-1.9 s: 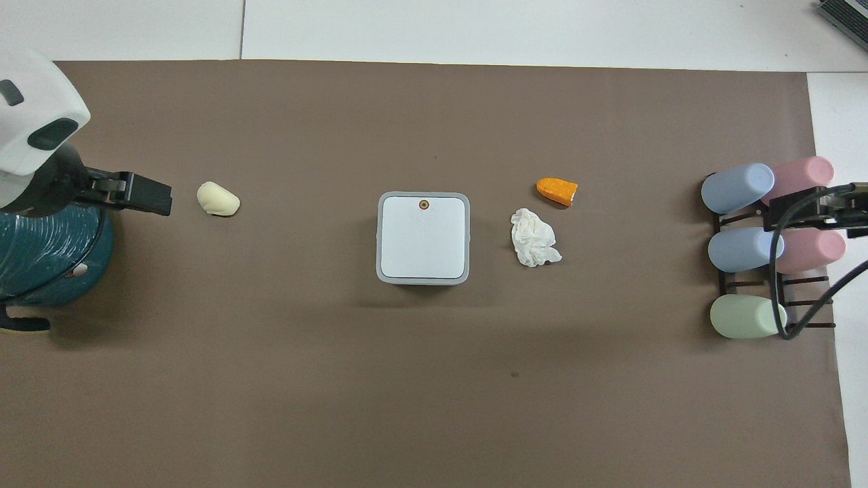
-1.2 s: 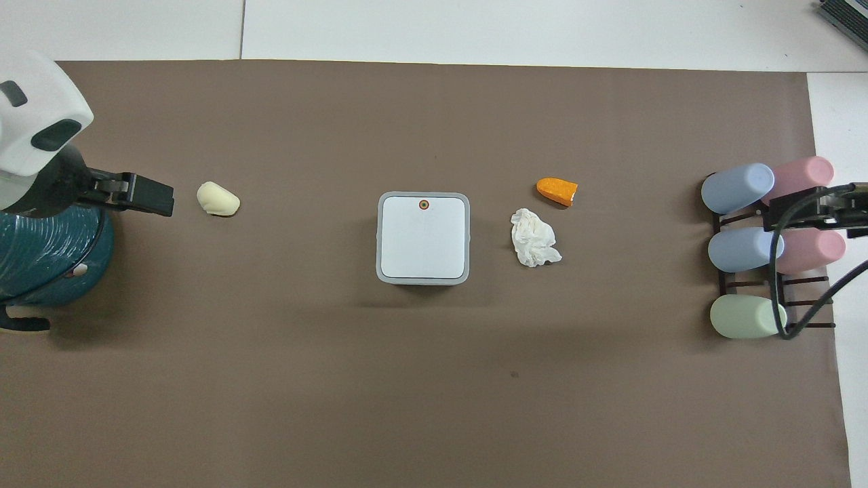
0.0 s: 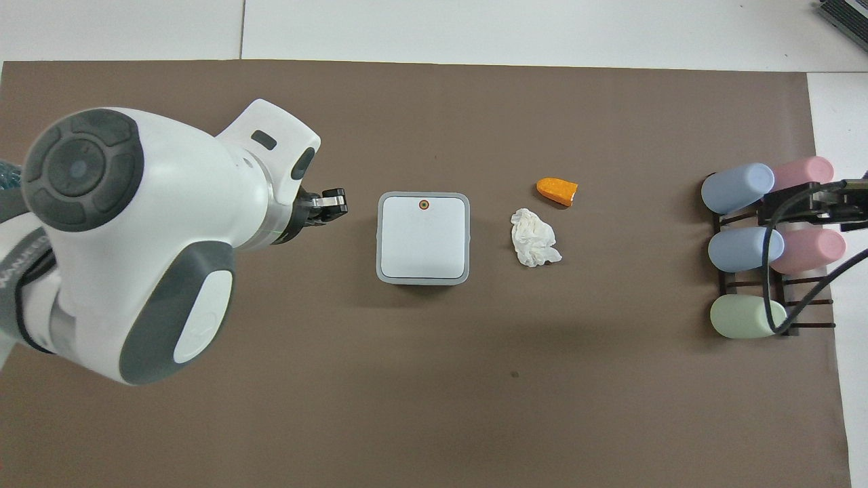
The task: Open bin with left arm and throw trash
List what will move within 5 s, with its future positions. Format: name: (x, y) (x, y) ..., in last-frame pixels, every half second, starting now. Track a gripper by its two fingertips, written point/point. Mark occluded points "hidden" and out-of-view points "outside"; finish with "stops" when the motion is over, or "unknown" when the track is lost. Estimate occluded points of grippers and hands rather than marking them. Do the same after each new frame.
white bin lid: (423, 237) (423, 237) (423, 237) (423, 237) (423, 237) (423, 237) (423, 237) (423, 237) (423, 237) (423, 237) (422, 265)
robot's left gripper: (321, 215)/(320, 215) (383, 214)/(381, 214) (399, 220)/(396, 221) (403, 221)/(400, 222) (413, 224)/(411, 225) (415, 225)/(411, 226) (415, 224)/(411, 226) (415, 224)/(411, 226) (414, 225)/(411, 227) (417, 226)/(413, 228) (365, 216)/(360, 219)
robot's right gripper: (841, 221)/(764, 216) (835, 219)/(759, 215) (832, 222)/(756, 218) (831, 223)/(756, 219) (831, 223)/(755, 219) (830, 223)/(755, 219) (831, 223)/(755, 219) (832, 223)/(756, 219) (832, 223)/(756, 219) (831, 223)/(756, 219) (812, 211)/(740, 206)

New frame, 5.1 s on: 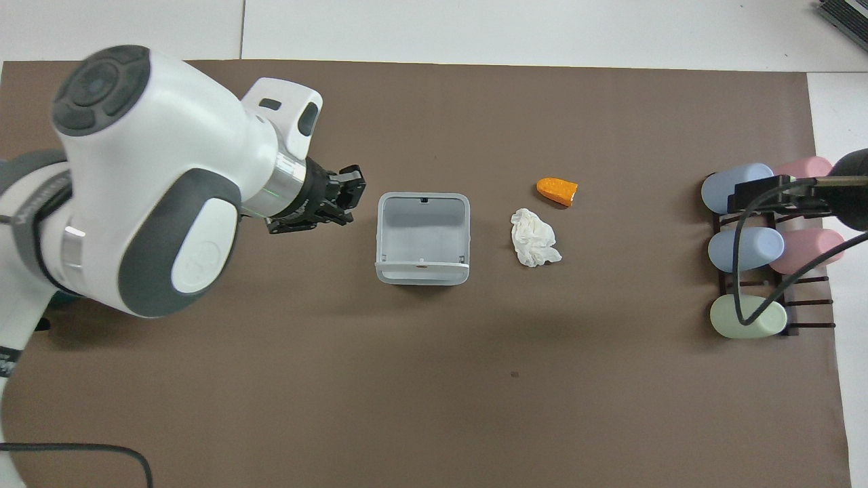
crumpled white tissue: (534, 237) (534, 237) (534, 237) (536, 236) (541, 223) (532, 194) (473, 192) (436, 219) (426, 237) (422, 244) (422, 244)
cream-coloured chunk: hidden (217, 199) (217, 199) (217, 199) (217, 199) (217, 199) (221, 192) (243, 170) (299, 173) (387, 202) (411, 219)
robot's left gripper: (350, 213)/(345, 216) (252, 180)/(232, 187) (220, 169)/(161, 177) (224, 169)/(170, 177) (230, 175)/(185, 185) (237, 192)/(202, 201) (233, 189)/(225, 191) (243, 158)/(236, 160) (286, 154)/(278, 157) (395, 193)/(388, 196) (425, 209)/(411, 214)
robot's right gripper: (804, 208)/(732, 204) (688, 196)/(625, 201) (589, 214)/(539, 221) (563, 239)/(525, 244) (541, 236)/(539, 236) (533, 197)/(532, 197) (455, 209)/(454, 209) (433, 226)/(428, 225) (454, 230)/(409, 219) (520, 190)/(463, 182) (633, 160)/(581, 176)

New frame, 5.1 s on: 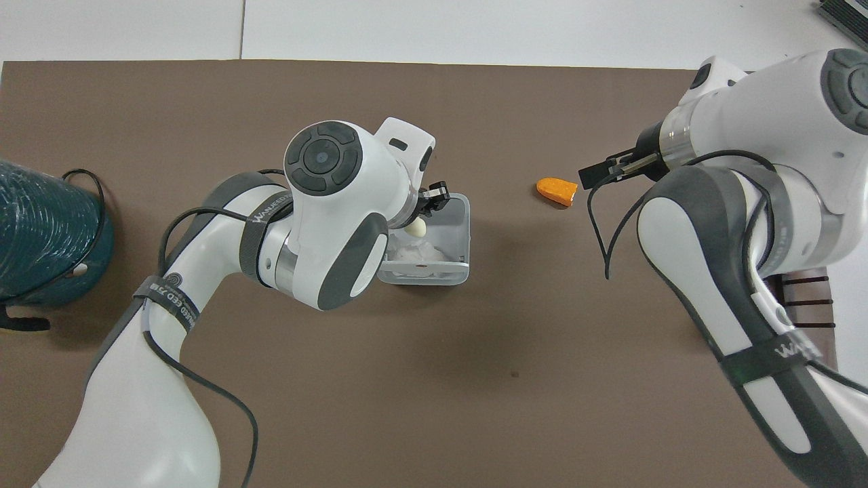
cream-coloured chunk: (412, 221) (430, 225) (423, 231) (415, 227) stops
orange wedge: (557, 191) (557, 191) (557, 191) (557, 191) (557, 191) (555, 190) (555, 176) (520, 168) (442, 200) (433, 217) (452, 244)
robot's left gripper: (427, 208)/(408, 215) (436, 212)/(389, 228) (334, 185)/(277, 197) (169, 189)/(99, 184) (163, 218)/(88, 209) (175, 224)/(101, 215) (148, 225)/(70, 218) (119, 222)/(40, 219) (122, 223)/(44, 220) (121, 224)/(42, 221) (137, 225)/(61, 221)
robot's right gripper: (636, 159)/(585, 178) (602, 151)/(571, 188) (566, 165)/(539, 202) (572, 174)/(546, 211) (572, 172)/(547, 206) (561, 182)/(550, 196) (563, 166)/(547, 176) (490, 179)/(469, 183) (443, 214)/(423, 218) (443, 225)/(416, 231) (463, 206)/(412, 217)

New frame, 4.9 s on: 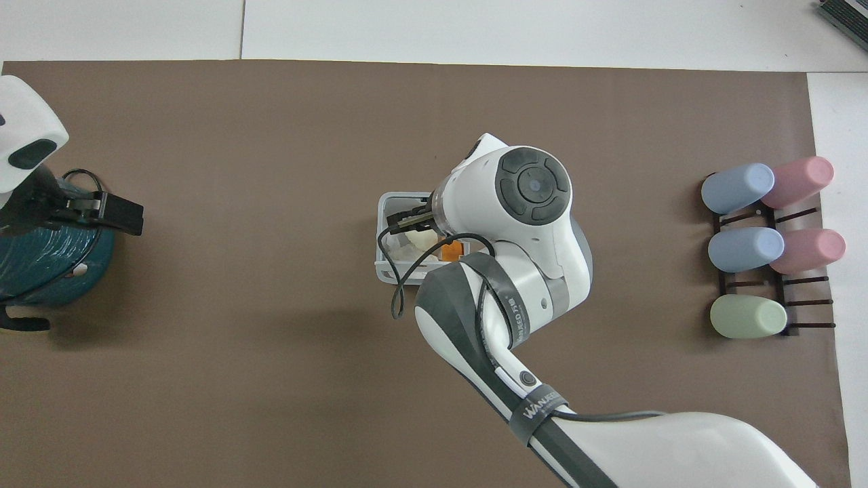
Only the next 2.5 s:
robot's right gripper: (457, 212)/(406, 224) (574, 145)/(518, 152) (700, 139)/(635, 139) (811, 175)/(735, 173) outside/(805, 233) (866, 237)/(786, 235)

